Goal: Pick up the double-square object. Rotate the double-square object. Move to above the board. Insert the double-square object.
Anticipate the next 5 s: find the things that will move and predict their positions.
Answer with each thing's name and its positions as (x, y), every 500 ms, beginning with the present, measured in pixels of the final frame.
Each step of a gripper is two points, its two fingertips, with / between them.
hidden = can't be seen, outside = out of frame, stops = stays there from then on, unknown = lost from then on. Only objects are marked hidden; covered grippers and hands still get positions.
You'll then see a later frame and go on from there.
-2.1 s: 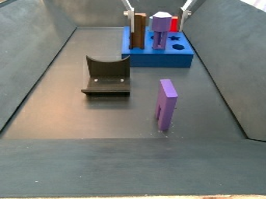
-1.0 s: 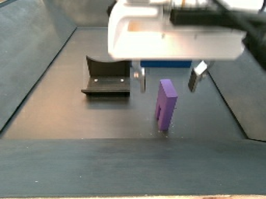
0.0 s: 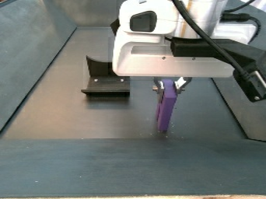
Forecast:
purple double-square peg: (166, 105) (169, 106) (171, 102) (177, 77) (181, 53) (185, 29) (186, 22) (182, 40) (178, 57) (177, 63) (175, 68)
gripper: (158, 100)/(175, 100) (159, 100)/(177, 100) (161, 99)/(178, 98) (169, 66)/(186, 66) (173, 32)/(189, 32) (179, 3)/(196, 4) (178, 15)/(194, 15) (174, 38)/(189, 38) (171, 53)/(185, 52) (169, 62)/(182, 62) (161, 55)/(191, 55)

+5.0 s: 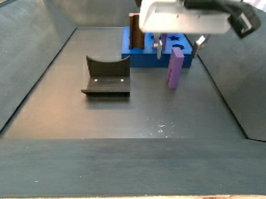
purple double-square peg: (175, 68) (175, 68) (175, 68) (175, 68) (175, 68) (175, 68) (175, 68) (175, 68) (176, 66) (178, 58) (183, 43)
gripper: (161, 55)/(191, 55) (164, 39)/(197, 40) (164, 37)/(197, 43) (166, 35)/(196, 46) (170, 34)/(193, 47) (174, 33)/(188, 48) (176, 33)/(185, 48) (175, 46)/(182, 62) (174, 61)/(178, 71) (176, 54)/(180, 61) (181, 37)/(186, 43)

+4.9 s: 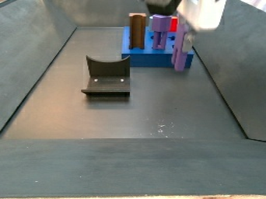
purple double-square peg: (182, 47) (187, 27) (194, 4) hidden hidden hidden hidden hidden hidden (130, 12) (131, 14)
gripper: (180, 40)/(185, 47) (186, 21)/(191, 26) outside/(198, 0) outside outside outside outside outside outside (126, 5)/(137, 3) (123, 16)/(134, 15)

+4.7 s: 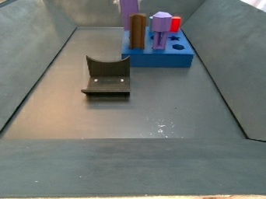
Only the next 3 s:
purple double-square peg: (130, 12) (132, 15) (134, 19) (136, 22) (137, 22) (138, 23) (139, 29)
gripper: (124, 13)/(135, 12) (125, 16)/(136, 15) (129, 17)/(140, 17) (130, 20)/(140, 20) (131, 20)/(142, 20) (132, 20)/(143, 21) (134, 27)/(144, 27)

